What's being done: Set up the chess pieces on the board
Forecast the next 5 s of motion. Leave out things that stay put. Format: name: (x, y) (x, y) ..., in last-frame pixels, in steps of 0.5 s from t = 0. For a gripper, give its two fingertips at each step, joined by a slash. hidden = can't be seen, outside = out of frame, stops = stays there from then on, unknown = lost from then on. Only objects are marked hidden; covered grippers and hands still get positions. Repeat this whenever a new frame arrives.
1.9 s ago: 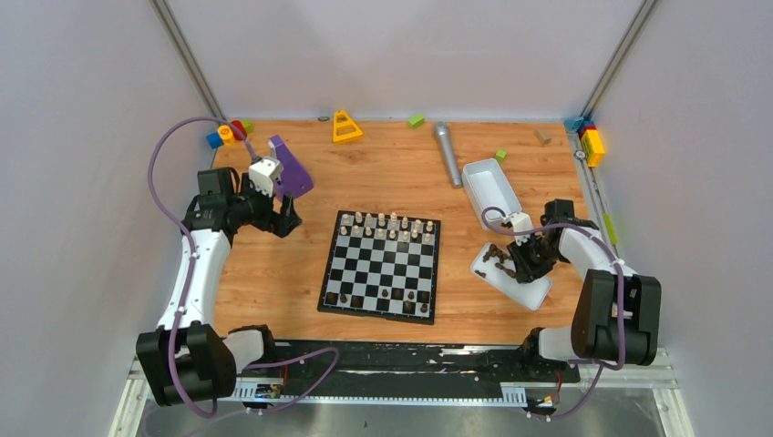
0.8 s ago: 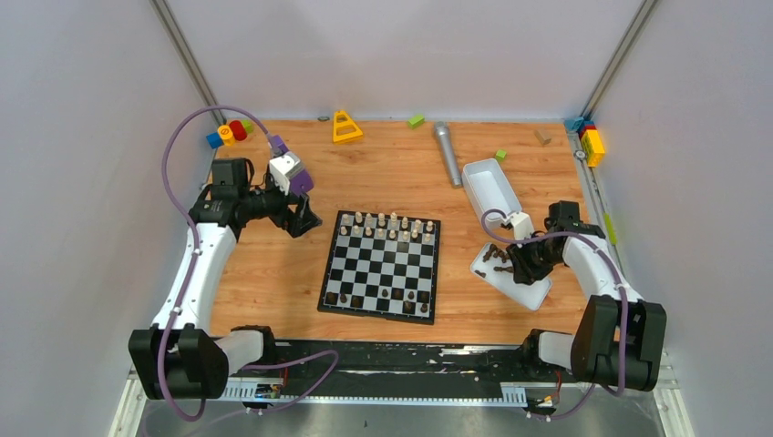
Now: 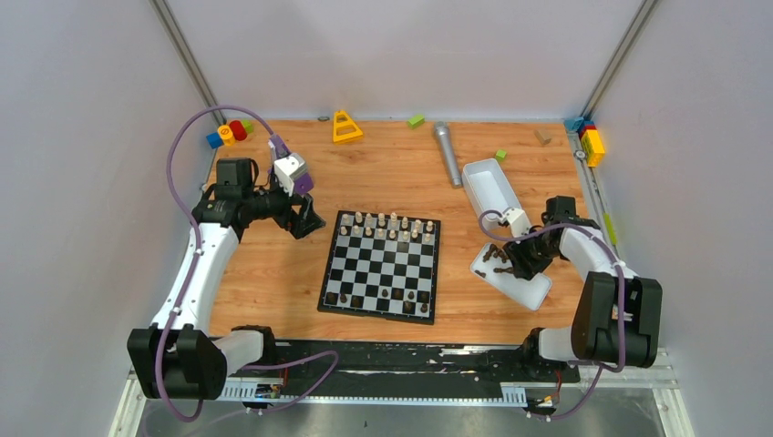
flat white tray: (511, 276) (511, 276) (507, 280) (505, 296) (502, 301) (499, 288) (490, 276) (488, 276) (507, 276) stops
dark brown chess piece: (492, 252) (492, 252) (490, 255) (486, 269) (483, 276) (484, 261) (474, 250) (473, 251) (493, 249) stops
dark brown chess piece: (501, 257) (501, 257) (499, 259) (497, 275) (495, 282) (494, 267) (484, 255) (483, 256) (503, 251) stops
dark brown chess piece: (506, 269) (505, 267) (502, 268) (499, 283) (497, 289) (496, 275) (487, 262) (487, 263) (505, 262) stops
robot's left gripper: (306, 202)/(325, 222) (305, 202)/(325, 222) (304, 202)/(324, 222) (310, 204)/(328, 226) (322, 207)/(337, 233) (337, 214)/(349, 241) (355, 213)/(363, 241) (368, 215)/(375, 243) (398, 221)/(401, 251) (408, 217)/(412, 247) (403, 216)/(409, 246)
robot's right gripper: (516, 274)/(525, 265) (515, 272)/(524, 263) (517, 274)/(520, 270) (516, 289)/(519, 285) (512, 295)/(515, 291) (512, 282)/(515, 280) (500, 271)/(502, 269) (500, 272)/(502, 270) (520, 271)/(524, 269) (520, 270)/(526, 266) (516, 266)/(526, 261)

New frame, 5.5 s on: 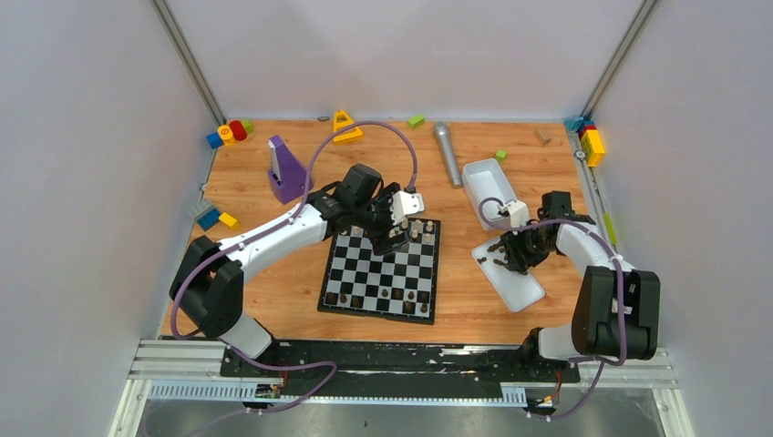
dark brown chess piece: (494, 247) (494, 247) (485, 243) (463, 232) (454, 225) (455, 226) (455, 227) (446, 224) hidden hidden hidden
dark brown chess piece: (502, 249) (502, 249) (502, 249) hidden (496, 247) (496, 247) (496, 247) (477, 250) (467, 245) stops
robot's left gripper: (396, 217)/(403, 248) (393, 218)/(399, 250) (392, 217)/(399, 248) (424, 205)/(429, 229) (442, 208)/(447, 218) (449, 214)/(452, 219) (452, 216)/(453, 218) (446, 219)/(446, 219) (399, 232)/(399, 232) (373, 286)/(373, 286) (374, 293)/(374, 293)
robot's right gripper: (510, 267)/(519, 261) (511, 274)/(517, 269) (509, 273)/(512, 270) (472, 246)/(473, 242) (461, 236)/(462, 233) (460, 236)/(461, 233) (460, 236)/(461, 233) (462, 250)/(464, 247) (465, 248)/(467, 245) (466, 240)/(468, 237) (468, 242)/(470, 239)

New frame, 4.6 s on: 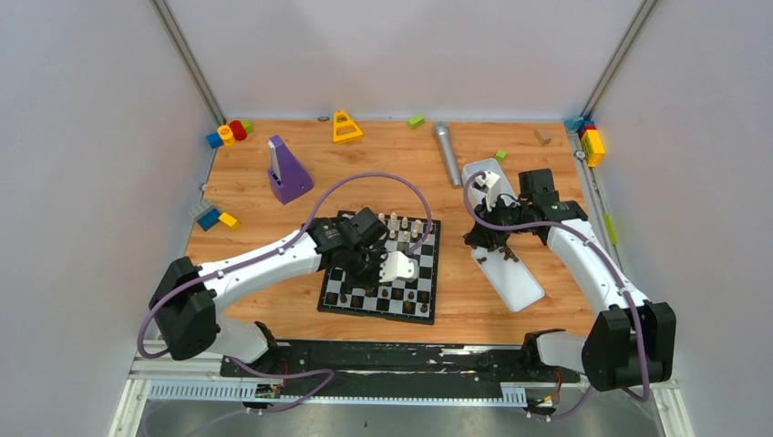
dark brown chess piece: (469, 240) (469, 240) (469, 240) (469, 240) (466, 241) (461, 242) (452, 245) (448, 247) (448, 249) (448, 251) (446, 243)
robot's left gripper: (372, 288)/(372, 288) (374, 294)/(374, 294) (373, 298)/(373, 298) (372, 300)/(372, 300) (371, 284)/(369, 309) (386, 237)/(388, 273) (437, 217)/(432, 252) (447, 229)/(439, 254) (447, 237)/(442, 252) (443, 244)/(441, 249) (440, 244)/(438, 249)
robot's right gripper: (466, 240)/(469, 238) (468, 242)/(470, 239) (468, 242)/(470, 239) (468, 242)/(471, 239) (468, 242)/(470, 239) (460, 244)/(461, 241) (443, 240)/(443, 237) (442, 245)/(441, 242) (442, 245)/(442, 243) (442, 247)/(441, 245) (445, 241)/(445, 239)

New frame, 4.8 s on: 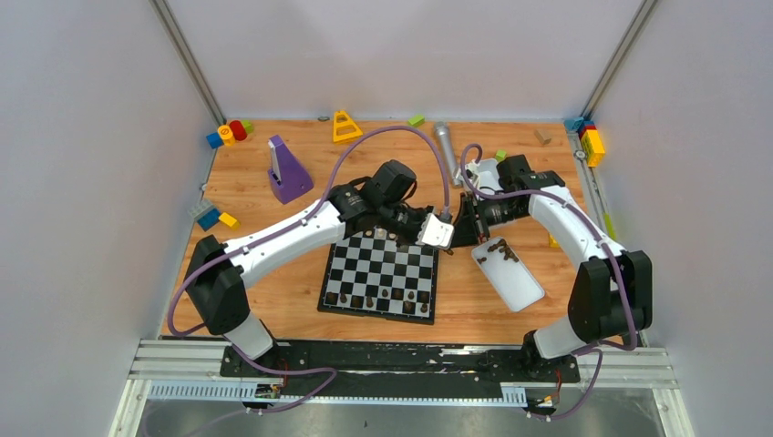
dark brown chess piece: (448, 251) (444, 232) (442, 218) (446, 217) (446, 216) (446, 222) (447, 232) hidden hidden hidden hidden
robot's left gripper: (442, 244)/(441, 248) (436, 237)/(435, 242) (437, 213)/(438, 218) (442, 212)/(443, 216) (443, 212)/(444, 216) (434, 208)/(440, 235) (365, 165)/(382, 194) (295, 163)/(321, 179) (291, 159)/(318, 177) (291, 164)/(318, 181) (291, 165)/(318, 183)
robot's right gripper: (441, 246)/(441, 244) (454, 230)/(456, 226) (452, 221)/(455, 214) (451, 218)/(452, 214) (450, 217)/(451, 215) (451, 218)/(451, 216) (440, 251)/(441, 247) (409, 282)/(409, 278) (405, 297)/(404, 293) stops

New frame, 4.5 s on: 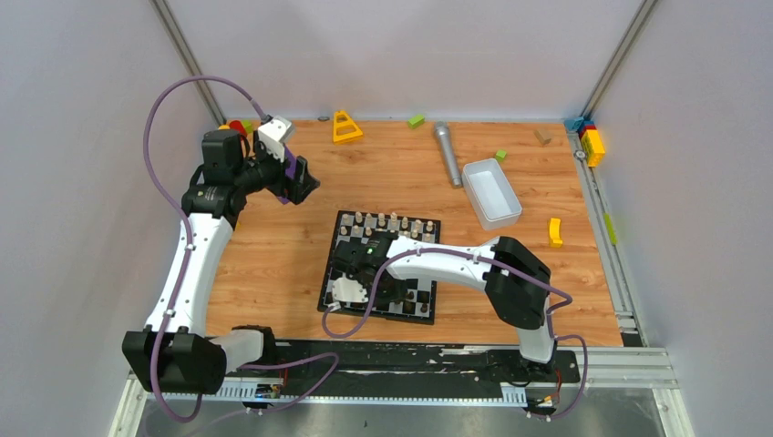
robot's right gripper: (404, 298)/(402, 293) (402, 300)/(401, 296) (402, 302)/(401, 297) (398, 305)/(393, 291) (434, 243)/(440, 229) (491, 247)/(502, 240) (490, 246)/(501, 235) (488, 251)/(496, 241) (492, 255)/(498, 246) (495, 260)/(502, 248) (497, 260)/(501, 250)

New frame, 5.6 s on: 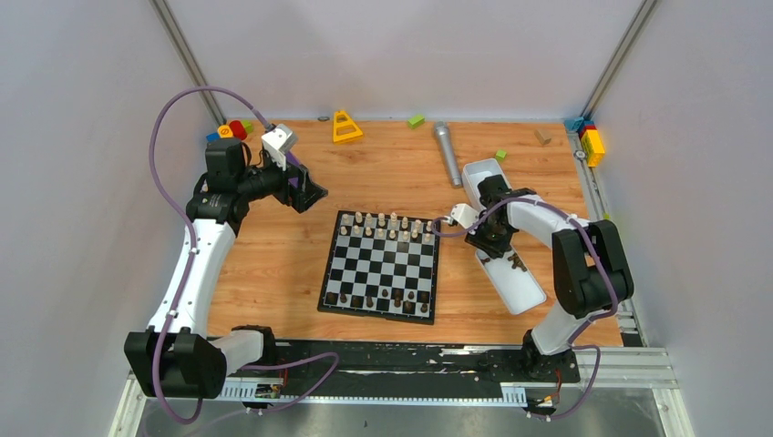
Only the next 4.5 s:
dark brown chess piece: hidden hidden hidden (438, 206) (432, 209) (429, 210) (428, 209) (428, 209) (426, 212) (422, 218)
robot's left gripper: (303, 172)/(326, 190) (303, 172)/(326, 190) (317, 179)/(335, 199) (387, 200)/(392, 227) (422, 192)/(424, 219) (433, 196)/(434, 218) (435, 201)/(437, 214) (435, 205)/(436, 215) (431, 211)/(431, 219) (425, 229)/(425, 229)
robot's right gripper: (493, 256)/(496, 249) (483, 257)/(486, 250) (467, 248)/(471, 243) (439, 204)/(440, 201) (427, 199)/(427, 197) (423, 200)/(422, 198) (423, 200)/(422, 197) (423, 200)/(422, 197) (423, 206)/(422, 200) (424, 204)/(426, 193)

